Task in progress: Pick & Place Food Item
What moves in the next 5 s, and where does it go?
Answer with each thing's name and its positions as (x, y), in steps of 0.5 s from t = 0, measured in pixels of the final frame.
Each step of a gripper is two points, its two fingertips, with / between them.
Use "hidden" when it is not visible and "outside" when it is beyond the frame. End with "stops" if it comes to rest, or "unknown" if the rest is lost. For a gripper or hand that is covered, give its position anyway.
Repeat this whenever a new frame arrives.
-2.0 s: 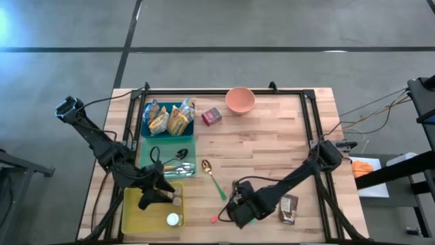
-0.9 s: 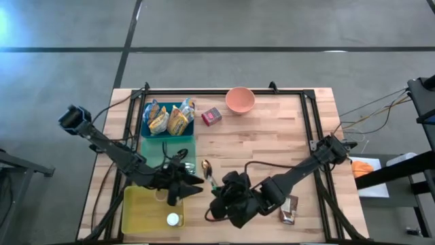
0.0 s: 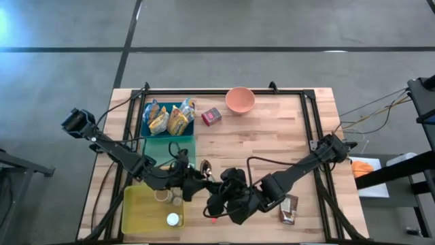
silver spoon with mint handle: (211, 185) (211, 185) (209, 187) (198, 181) (168, 162) (165, 159) (167, 161) (169, 163) stops
robot's left gripper: (210, 176)/(212, 183) (211, 182)/(211, 183) (210, 184)/(210, 184) (200, 177)/(200, 177) (175, 156)/(175, 156) (172, 155)/(172, 156) (172, 162)/(172, 162) (174, 164)/(174, 164) (178, 167)/(178, 167) (178, 166)/(178, 167) (177, 163)/(178, 170)
robot's right gripper: (208, 185)/(209, 184) (207, 187)/(208, 186) (205, 189)/(209, 185) (203, 195)/(213, 185) (207, 200)/(217, 189) (223, 201)/(235, 192) (237, 194)/(249, 188) (240, 184)/(253, 177) (245, 168)/(259, 163) (251, 165)/(265, 158) (251, 165)/(265, 158)

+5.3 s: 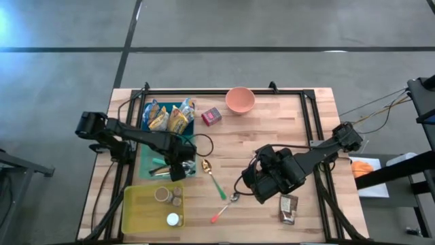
brown snack packet: (288, 209) (288, 209) (288, 209) (288, 209) (288, 209) (288, 209) (288, 209) (288, 209) (289, 209) (285, 207) (275, 197)
robot's left gripper: (175, 162)/(177, 170) (182, 161)/(189, 166) (205, 158)/(213, 160) (220, 158)/(227, 162) (221, 159)/(226, 164) (220, 159)/(226, 164) (220, 160)/(226, 164) (220, 160)/(226, 164) (220, 160)/(226, 164) (221, 160)/(227, 164) (232, 151)/(238, 154)
robot's right gripper: (251, 165)/(265, 158) (256, 165)/(269, 155) (283, 173)/(294, 163) (293, 210)/(305, 204) (284, 215)/(297, 211) (285, 216)/(297, 211) (281, 217)/(292, 212) (282, 218)/(293, 212) (287, 219)/(293, 214) (283, 223)/(284, 221) (275, 202)/(275, 200)

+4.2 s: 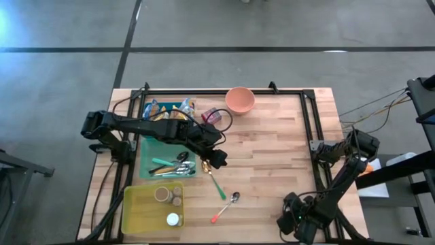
brown snack packet: (290, 209) (282, 205) (268, 187) (253, 173) (246, 170) (243, 169) (241, 165) (239, 159) (234, 160) (218, 188) (191, 214)
robot's left gripper: (220, 160)/(226, 164) (229, 158)/(232, 164) (239, 153)/(243, 155) (241, 155)/(245, 159) (245, 160)/(248, 165) (246, 162)/(248, 165) (247, 164)/(247, 164) (245, 153)/(245, 153) (242, 148)/(242, 148) (228, 186)/(228, 186) (195, 211)/(195, 211)
robot's right gripper: (289, 218)/(291, 216) (281, 220)/(282, 218) (266, 194)/(266, 192) (251, 180)/(251, 178) (244, 177)/(245, 175) (240, 175)/(241, 173) (239, 176)/(240, 173) (234, 183)/(238, 171) (245, 181)/(248, 172) (250, 174)/(250, 173) (252, 179)/(252, 179)

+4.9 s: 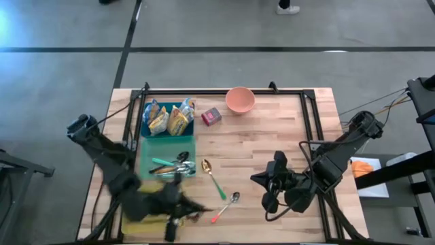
brown snack packet: (195, 214) (175, 215) (156, 217) (158, 215) (160, 213) (162, 212) stops
robot's left gripper: (204, 209)/(204, 209) (179, 214)/(179, 214) (162, 215)/(162, 215) (165, 205)/(165, 205) (168, 207)/(168, 207) (171, 210)/(171, 210) (173, 211)/(173, 211) (172, 211)/(172, 216) (172, 210)/(173, 218) (173, 212)/(173, 213) (173, 211)/(173, 211)
robot's right gripper: (251, 178)/(251, 177) (252, 179)/(252, 179) (248, 174)/(248, 174) (248, 174)/(248, 173) (248, 174)/(248, 173) (248, 174)/(248, 174) (248, 174)/(248, 174) (248, 174)/(248, 174) (247, 176)/(248, 175) (247, 176)/(247, 176) (243, 180)/(243, 179)

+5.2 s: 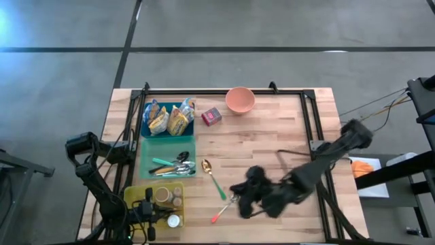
robot's right gripper: (231, 189)/(231, 188) (199, 207)/(199, 207) (189, 215)/(189, 214) (186, 211)/(188, 203) (186, 209)/(188, 200) (186, 211)/(188, 202) (187, 211)/(188, 202) (188, 212)/(189, 204) (189, 214)/(190, 205) (189, 214)/(190, 205) (189, 208)/(190, 199)

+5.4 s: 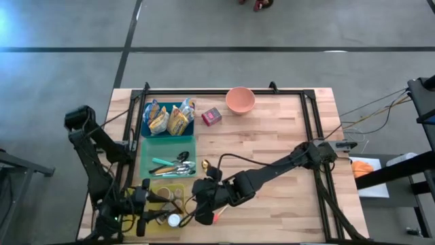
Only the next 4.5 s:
robot's left gripper: (170, 201)/(169, 212) (170, 206)/(169, 213) (169, 205)/(166, 213) (176, 202)/(171, 212) (176, 199)/(172, 209) stops
robot's right gripper: (194, 199)/(196, 190) (211, 193)/(215, 185) (229, 198)/(233, 189) (242, 208)/(246, 199) (245, 212)/(248, 203) (245, 212)/(248, 203) (245, 212)/(248, 203) (246, 213)/(249, 203) stops

